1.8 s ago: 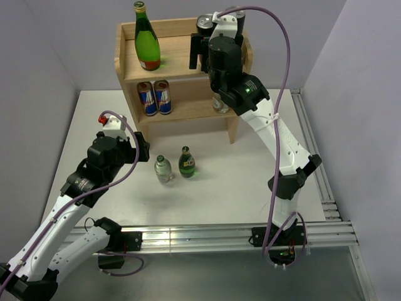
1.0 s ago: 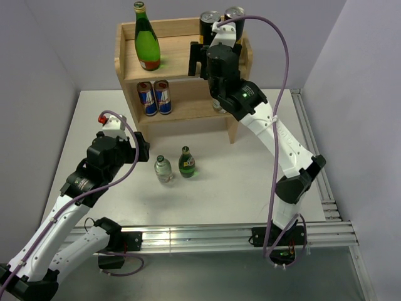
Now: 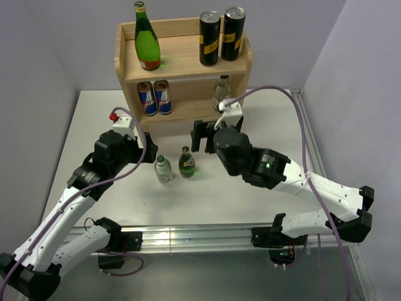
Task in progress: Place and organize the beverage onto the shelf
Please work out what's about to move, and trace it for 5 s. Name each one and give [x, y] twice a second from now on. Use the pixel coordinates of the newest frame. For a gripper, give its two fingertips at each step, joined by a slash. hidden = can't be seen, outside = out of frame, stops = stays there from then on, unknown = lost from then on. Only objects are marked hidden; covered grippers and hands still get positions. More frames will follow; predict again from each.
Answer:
green Perrier bottle: [187, 163] [187, 163] [187, 163] [187, 163] hidden hidden hidden hidden [164, 66] hidden hidden
robot's left gripper: [135, 145]/[158, 147] [162, 155]/[183, 162] [176, 159]/[197, 165] [181, 164]/[201, 166] [183, 161]/[203, 162] [182, 159]/[202, 160] [180, 159]/[196, 160] [186, 131]/[205, 134] [167, 76]/[190, 79] [162, 60]/[186, 64] [163, 54]/[186, 57]
robot's right gripper: [192, 131]/[218, 128] [203, 156]/[227, 154] [214, 158]/[237, 158] [220, 162]/[242, 163] [223, 164]/[245, 165] [221, 165]/[244, 166] [221, 165]/[244, 166] [221, 165]/[244, 165] [221, 164]/[243, 165] stops

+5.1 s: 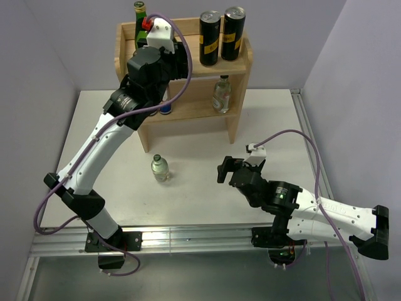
green Perrier bottle: hidden [176, 41] [169, 38] [160, 36] stops
green bottle with red label: [147, 40] [147, 38] [139, 36] [132, 34] stops
robot's left gripper: [163, 53]/[186, 55] [167, 45]/[189, 47] [159, 42]/[181, 42] [148, 42]/[170, 41] [148, 47]/[174, 46] [147, 57]/[174, 56] [138, 74]/[167, 72] [131, 98]/[160, 100] [122, 119]/[149, 120] [117, 117]/[144, 118] [114, 117]/[141, 117]
robot's right gripper: [219, 167]/[241, 167] [218, 166]/[240, 167] [217, 167]/[239, 167] [215, 166]/[237, 167] [215, 167]/[237, 168] [216, 168]/[238, 168] [210, 171]/[231, 170] [182, 188]/[201, 179] [154, 189]/[172, 178] [155, 172]/[174, 165] [154, 165]/[173, 160]

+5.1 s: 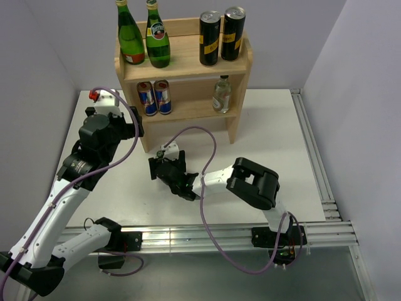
clear glass bottle: [164, 164] [165, 162] hidden [193, 127] [201, 106] [203, 96] [207, 92] stops
robot's right gripper: [153, 165]/[173, 160] [155, 163]/[170, 160] [171, 163]/[186, 159] [179, 126]/[198, 124] [193, 105]/[211, 105] [193, 99]/[210, 99] [199, 95]/[216, 96] [200, 91]/[217, 94] [198, 90]/[217, 93] [195, 90]/[216, 94] [193, 99]/[215, 101]

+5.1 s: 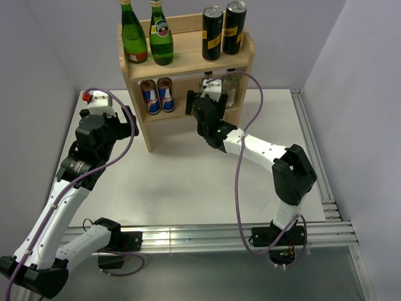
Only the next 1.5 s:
robot's left gripper: [109, 119]/[134, 117] [110, 119]/[135, 117] [114, 114]/[139, 115] [104, 107]/[129, 109]
robot's right gripper: [192, 101]/[214, 103] [191, 120]/[215, 121] [210, 126]/[236, 125] [230, 116]/[255, 115]

